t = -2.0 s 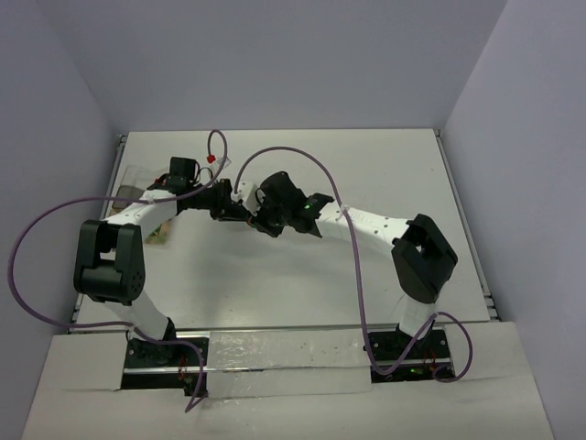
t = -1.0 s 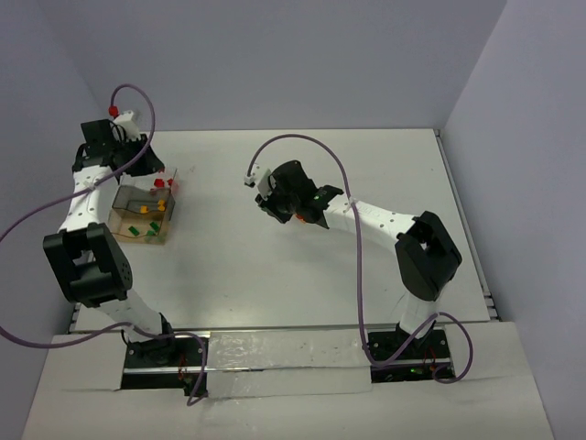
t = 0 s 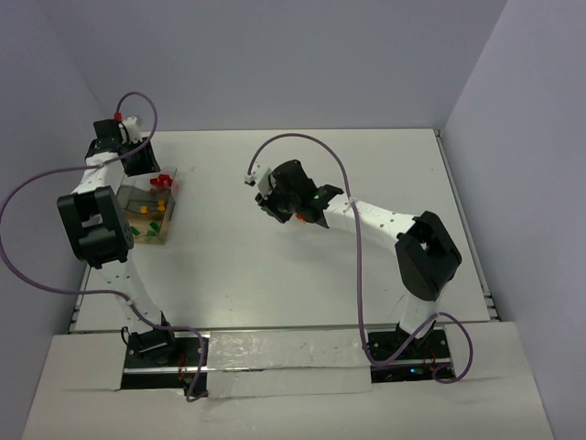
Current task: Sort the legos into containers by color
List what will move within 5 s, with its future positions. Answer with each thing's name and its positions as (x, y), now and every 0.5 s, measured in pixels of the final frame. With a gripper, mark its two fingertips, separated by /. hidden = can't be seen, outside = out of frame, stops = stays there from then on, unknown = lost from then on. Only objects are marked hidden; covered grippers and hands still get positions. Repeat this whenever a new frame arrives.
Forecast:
small yellow lego brick: hidden hidden (249, 210) hidden hidden hidden (213, 247) (180, 245) (175, 246) (175, 246) hidden
green lego brick: hidden hidden (250, 217) (251, 218) (251, 219) (251, 221) (249, 231) (253, 236) (266, 224) stops
robot's left gripper: (148, 170)/(159, 168) (197, 177)/(207, 173) (237, 197)/(242, 192) (249, 210)/(255, 207) (252, 210)/(254, 209) (248, 205)/(250, 204) (194, 176)/(194, 176) (178, 202)/(188, 202) (171, 222)/(180, 230) (172, 228)/(179, 239) (173, 240)/(177, 252)
robot's right gripper: (268, 212)/(271, 208) (255, 207)/(258, 203) (254, 222)/(255, 217) (256, 222)/(256, 217) (257, 223)/(257, 218) (255, 221)/(255, 216) (254, 234)/(254, 229) (258, 239)/(258, 235) (270, 227)/(271, 223) stops

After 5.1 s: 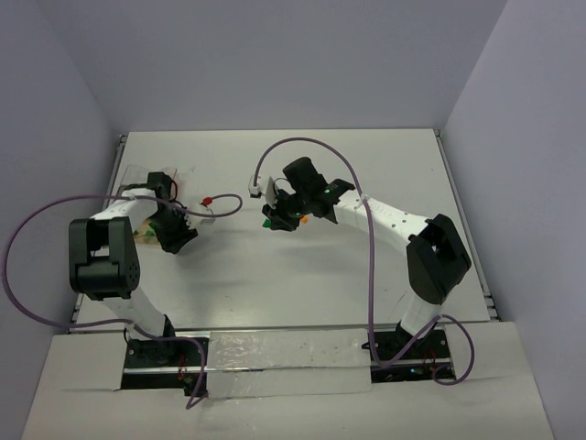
green lego brick: (266, 224) (267, 224) (267, 224) (267, 223) (265, 221) (259, 218) (247, 216) (244, 217) (238, 213) (231, 211) hidden
robot's left gripper: (173, 241)/(177, 252) (175, 245)/(177, 249) (189, 226)/(191, 230) (153, 188)/(157, 189) (150, 197)/(158, 198) (168, 188)/(178, 188) (228, 211)/(232, 207) (243, 214)/(246, 211) (243, 214)/(243, 214) (214, 210)/(215, 210) (141, 205)/(142, 205)
robot's right gripper: (271, 227)/(272, 222) (272, 227)/(273, 223) (272, 227)/(273, 222) (272, 226)/(273, 222) (270, 225)/(271, 220) (267, 221)/(268, 217) (249, 219)/(250, 215) (246, 220)/(247, 215) (247, 220)/(249, 212) (269, 219)/(278, 198) (286, 211)/(298, 193)

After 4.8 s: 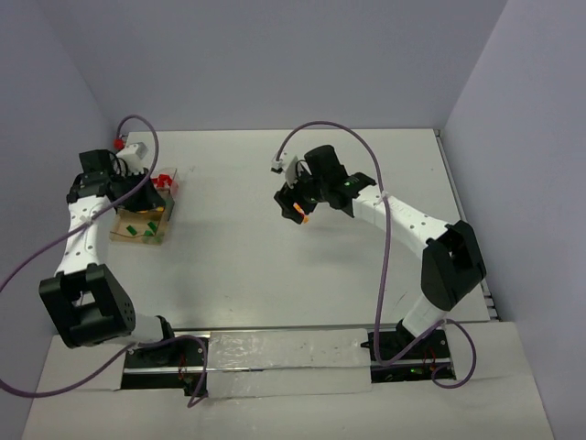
robot's left gripper: (163, 202)/(164, 202) (139, 214)/(140, 214) (153, 224)/(153, 224) (160, 222)/(161, 222) (149, 224)/(159, 223) (134, 193)/(150, 193) (144, 182)/(160, 182) (146, 182)/(161, 183) (148, 183)/(163, 183) (148, 183)/(163, 183) (183, 189)/(194, 186)
robot's right gripper: (282, 214)/(294, 195) (286, 211)/(299, 192) (289, 215)/(302, 197) (289, 215)/(302, 197) (290, 215)/(302, 197) (299, 204)/(308, 194) (299, 213)/(308, 204) (297, 219)/(305, 211) (297, 216)/(303, 210) (299, 217)/(302, 214) (295, 218)/(297, 214)

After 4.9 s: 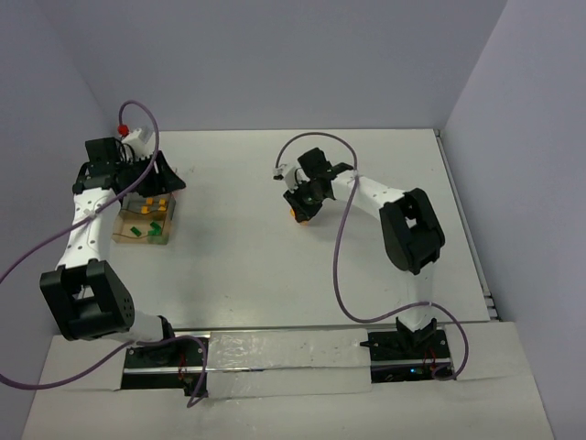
long yellow lego brick: (295, 214) (262, 219) (252, 219) (248, 221) (247, 221) (244, 217) (216, 196) hidden hidden (153, 204) hidden
small yellow lego brick: (304, 222) hidden hidden hidden hidden hidden hidden (268, 203) (267, 195) (265, 185) (263, 178)
red lego brick: (299, 219) (266, 224) hidden hidden hidden hidden hidden (264, 197) (262, 189) (261, 179) (261, 172)
robot's left gripper: (173, 186)/(185, 183) (223, 211)/(230, 203) (237, 216)/(241, 209) (247, 217)/(249, 212) (249, 215)/(250, 214) (248, 212)/(248, 211) (212, 188)/(213, 188) (157, 185)/(159, 185) (149, 190)/(151, 190) (143, 194)/(157, 192) (208, 160)/(218, 161)
robot's right gripper: (297, 220)/(300, 217) (266, 225)/(268, 221) (256, 229)/(258, 225) (253, 229)/(254, 225) (251, 228)/(253, 224) (253, 224)/(254, 220) (256, 226)/(257, 221) (261, 205)/(264, 201) (261, 192)/(264, 189) (261, 178)/(264, 177) (262, 170)/(265, 172)

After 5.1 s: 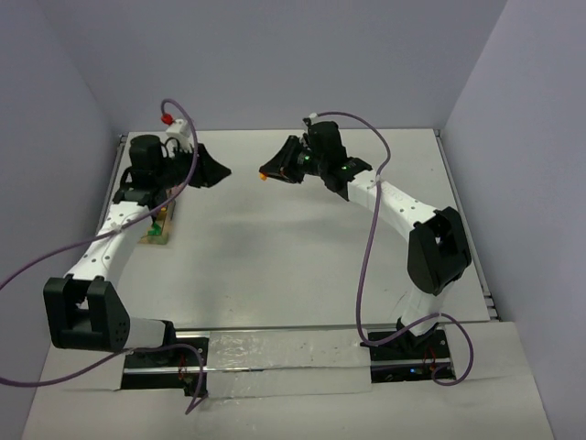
small yellow lego brick: (263, 177) (269, 179) (273, 179) hidden hidden hidden hidden hidden hidden hidden (146, 209)
red lego brick: (261, 171) (269, 174) (274, 174) (276, 175) (277, 177) (276, 178) (273, 181) (270, 181) (265, 182) (261, 183) (257, 185)
robot's left gripper: (221, 168)/(230, 170) (247, 181)/(257, 180) (256, 184)/(267, 181) (270, 185)/(280, 182) (271, 183)/(277, 181) (274, 183)/(274, 183) (257, 185)/(257, 185) (210, 181)/(210, 181) (142, 195)/(142, 195) (134, 197)/(134, 197) (124, 195)/(136, 192)
robot's right gripper: (262, 169)/(265, 172) (270, 172)/(273, 175) (273, 173)/(277, 177) (273, 174)/(277, 178) (274, 176)/(277, 180) (273, 178)/(277, 181) (272, 180)/(275, 184) (270, 180)/(273, 183) (264, 183)/(268, 184) (259, 183)/(263, 182) (256, 187)/(260, 186)

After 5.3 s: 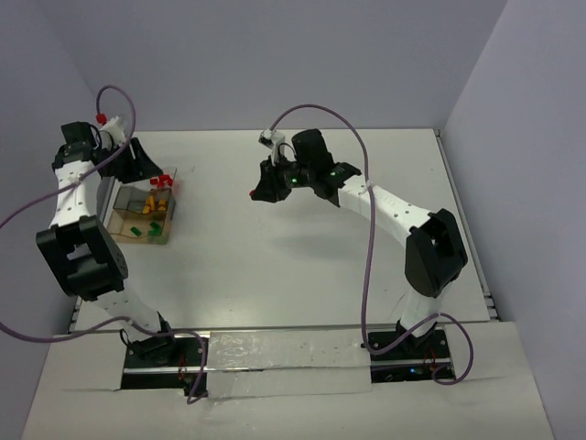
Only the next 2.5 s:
red lego brick: (252, 193) hidden hidden hidden hidden (150, 177)
robot's left gripper: (154, 174)/(164, 171) (229, 207)/(232, 200) (238, 206)/(240, 200) (238, 203)/(238, 203) (168, 152)/(168, 152) (152, 174)/(152, 174)
robot's right gripper: (252, 196)/(254, 194) (240, 214)/(241, 210) (237, 211)/(239, 206) (236, 211)/(241, 201) (247, 196)/(263, 175) (282, 181)/(303, 164)

